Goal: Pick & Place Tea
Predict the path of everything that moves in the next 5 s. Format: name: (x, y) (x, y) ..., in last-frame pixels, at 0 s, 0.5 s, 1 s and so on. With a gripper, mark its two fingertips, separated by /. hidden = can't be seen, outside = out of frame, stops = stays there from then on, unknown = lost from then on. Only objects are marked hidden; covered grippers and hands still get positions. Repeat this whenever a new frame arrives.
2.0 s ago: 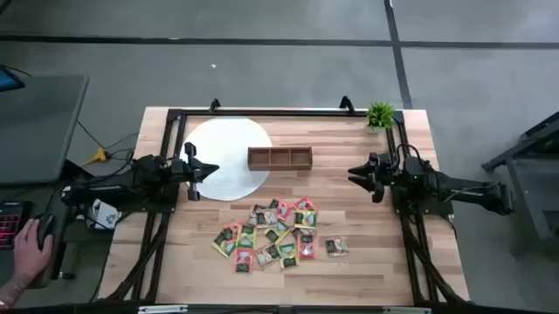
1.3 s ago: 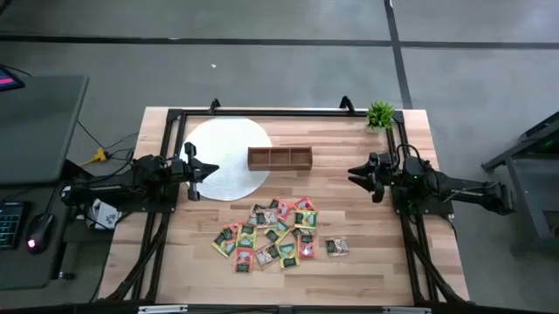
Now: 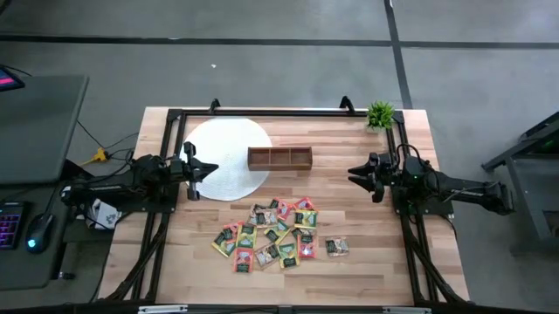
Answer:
robot's left gripper: (220, 168)/(220, 168) (219, 166)/(219, 166) (224, 171)/(224, 171) (232, 202)/(232, 202) (238, 210)/(235, 215) (237, 217)/(233, 227) (243, 216)/(242, 227) (242, 220)/(241, 231) stops

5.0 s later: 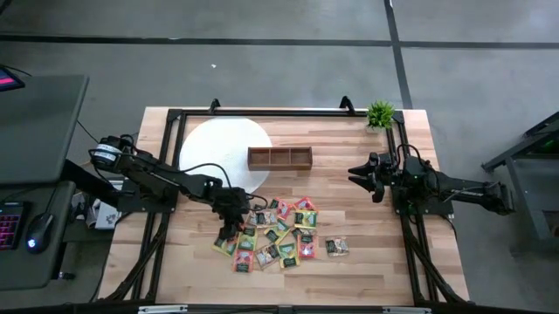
green tea bag: (247, 239) (247, 239) (247, 239) (247, 239) (247, 242) (247, 243) (247, 245) (256, 241) (264, 231) (266, 210) (265, 169)
robot's left gripper: (243, 224)/(242, 231) (243, 227)/(243, 230) (243, 226)/(242, 234) (243, 227)/(242, 235) (245, 230)/(244, 238) (245, 232)/(245, 236) (246, 233)/(246, 233) (252, 232)/(252, 232) (255, 226)/(255, 226) (259, 202)/(259, 202) (257, 159)/(257, 159)

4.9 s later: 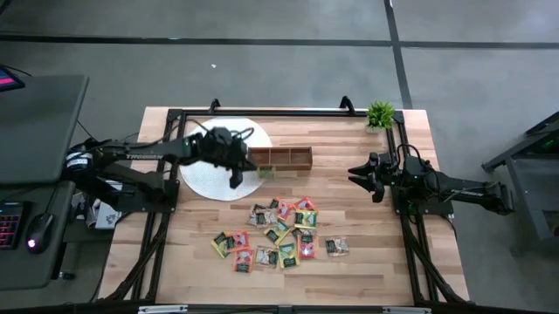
green tea bag: (266, 173) (259, 153) (259, 152) (260, 151) (260, 149) (259, 150) (260, 150) (260, 150) (261, 151) stops
robot's left gripper: (257, 167)/(257, 167) (250, 143)/(250, 143) (252, 146)/(252, 146) (253, 144)/(253, 144) (252, 144)/(252, 144) (250, 146)/(250, 146) (248, 140)/(250, 146) (254, 138)/(256, 144) (253, 137)/(255, 142) (256, 142)/(258, 147) (260, 141)/(261, 146)

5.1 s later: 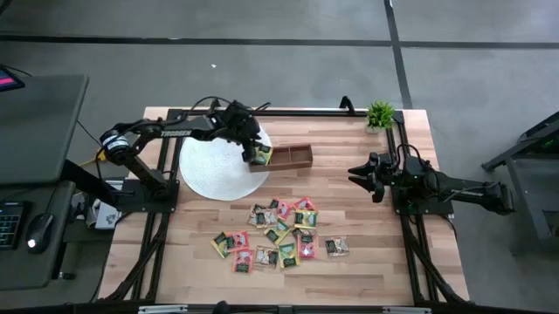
robot's left gripper: (261, 138)/(262, 144) (259, 149)/(259, 151) (263, 158)/(263, 158) (263, 159)/(263, 159) (260, 157)/(260, 157) (265, 143)/(265, 143) (242, 138)/(242, 138) (213, 164)/(213, 164) (210, 189)/(210, 189) (211, 211)/(211, 211) (212, 223)/(215, 228)

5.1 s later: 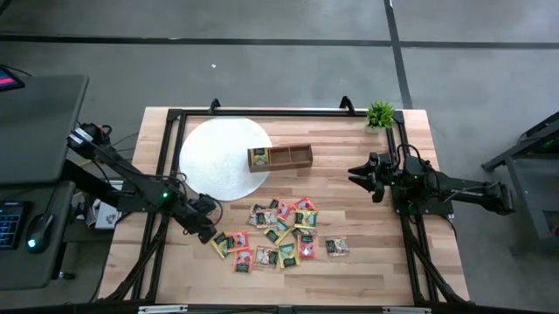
robot's left gripper: (212, 224)/(217, 231) (214, 230)/(220, 239) (214, 231)/(220, 241) (215, 234)/(221, 244) (215, 237)/(222, 246) (216, 238)/(222, 247) (213, 236)/(220, 246) (214, 234)/(219, 242) (215, 235)/(219, 239) (218, 235)/(218, 235) (214, 228)/(214, 228)

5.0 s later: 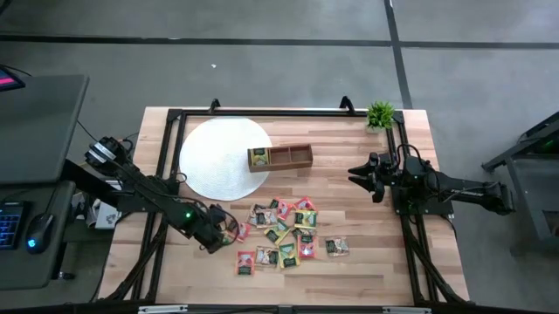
green tea bag: (227, 239) (232, 233) (231, 222) (248, 181) (259, 158) stops
robot's left gripper: (214, 228)/(214, 228) (216, 228)/(216, 228) (223, 204)/(223, 204) (250, 168)/(250, 168) (255, 147)/(255, 147) (258, 149)/(258, 149) (255, 152)/(255, 152) (252, 148)/(252, 148) (250, 150)/(250, 150) (250, 143)/(250, 143) (254, 142)/(254, 142)

